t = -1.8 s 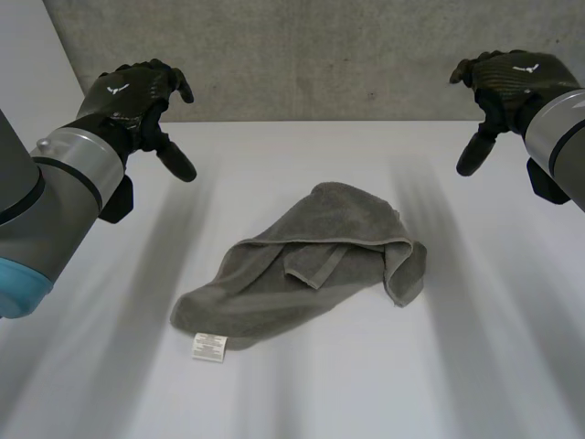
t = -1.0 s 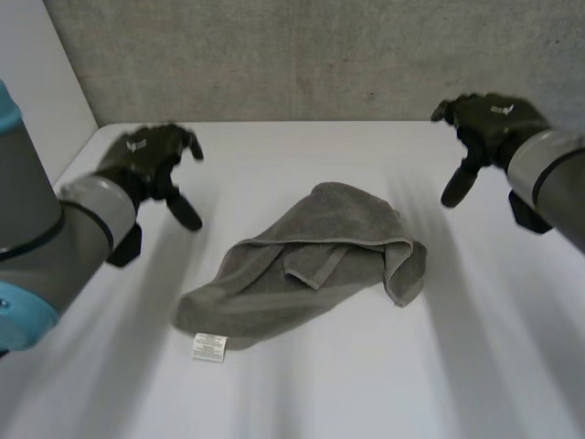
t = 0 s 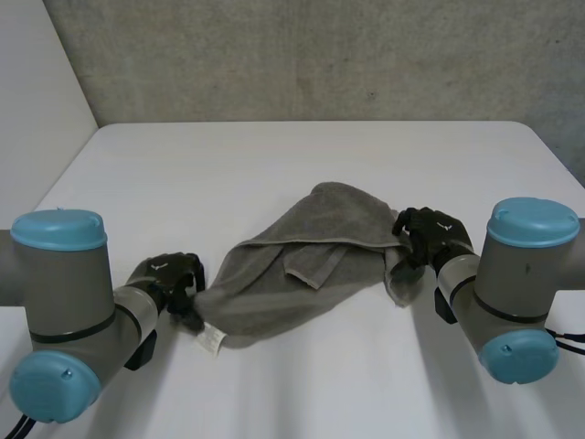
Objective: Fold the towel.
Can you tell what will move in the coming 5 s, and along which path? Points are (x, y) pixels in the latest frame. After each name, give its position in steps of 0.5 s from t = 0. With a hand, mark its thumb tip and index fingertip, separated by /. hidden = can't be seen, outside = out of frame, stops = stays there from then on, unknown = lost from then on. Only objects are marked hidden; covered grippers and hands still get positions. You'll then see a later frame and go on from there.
gray towel: (307, 262) (314, 206) (316, 187) (295, 99) (282, 137) (290, 195) (295, 198) (296, 212) (297, 227) (295, 247) (328, 227)
left hand: (198, 327)/(200, 289) (138, 203)/(139, 181) (122, 119)/(125, 100) outside (140, 230)/(144, 215) (106, 189)/(112, 172) (92, 169)/(98, 152) (105, 182)/(109, 166) (119, 194)/(120, 180) (127, 225)/(133, 207) (122, 223)/(133, 166)
right hand: (396, 274)/(396, 233) (449, 144)/(443, 118) (450, 89)/(438, 71) outside (394, 245)/(373, 227) (454, 194)/(434, 175) (482, 163)/(465, 144) (462, 167)/(447, 150) (442, 172)/(430, 155) (417, 209)/(406, 194) (452, 136)/(418, 68)

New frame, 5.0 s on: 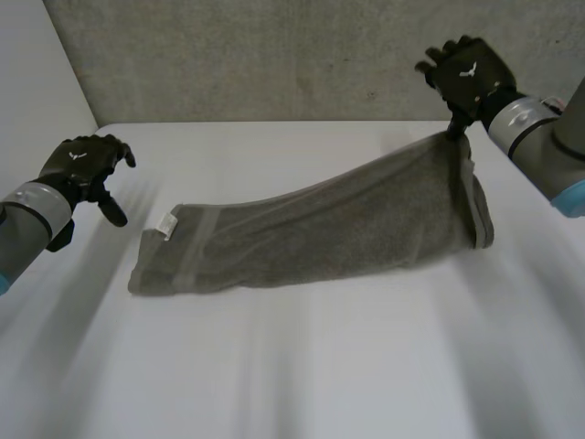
gray towel: (328, 227) (316, 237) (307, 245) (307, 245) (309, 246) (309, 248) (308, 250) (308, 250) (308, 250) (367, 247) (373, 251)
left hand: (122, 223)/(133, 166) (143, 246)/(156, 188) (159, 273)/(173, 215) (146, 308)/(163, 257) (129, 317)/(149, 282) (117, 313)/(130, 285) (120, 305)/(132, 277) (133, 310)/(150, 275) (127, 327)/(141, 286) (129, 299)/(140, 256) (144, 277)/(154, 235)
right hand: (452, 136)/(418, 68) (446, 160)/(418, 102) (438, 206)/(411, 158) (434, 244)/(415, 217) (462, 206)/(450, 182) (474, 193)/(467, 149) (473, 212)/(464, 157) (471, 251)/(453, 206) (480, 251)/(466, 222) (520, 196)/(507, 172) (400, 230)/(386, 194)

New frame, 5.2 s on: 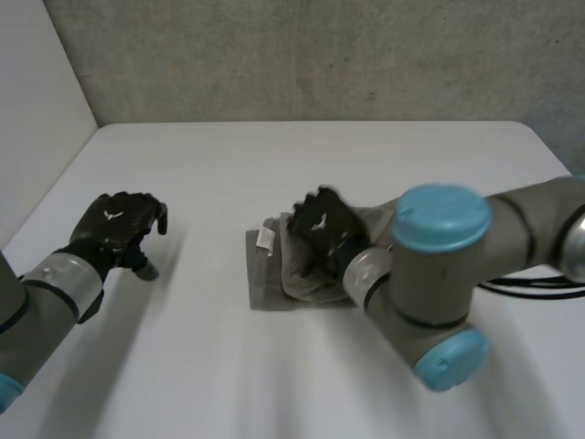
left hand: (152, 275)/(162, 232) (272, 282)/(292, 246) (273, 282)/(280, 241) (273, 264)/(282, 222) (289, 255)/(300, 215) (302, 261)/(307, 220) (306, 263)/(310, 224) (296, 256)/(302, 219) (247, 256)/(247, 221) (300, 216)/(297, 174) (307, 222)/(314, 187)
right hand: (303, 273)/(291, 230) (406, 273)/(378, 216) (419, 287)/(391, 241) (417, 301)/(385, 246) (419, 304)/(383, 245) (421, 302)/(386, 253) (424, 304)/(392, 254) (426, 305)/(391, 257) (425, 305)/(388, 247) (447, 267)/(413, 187) (438, 288)/(405, 208)

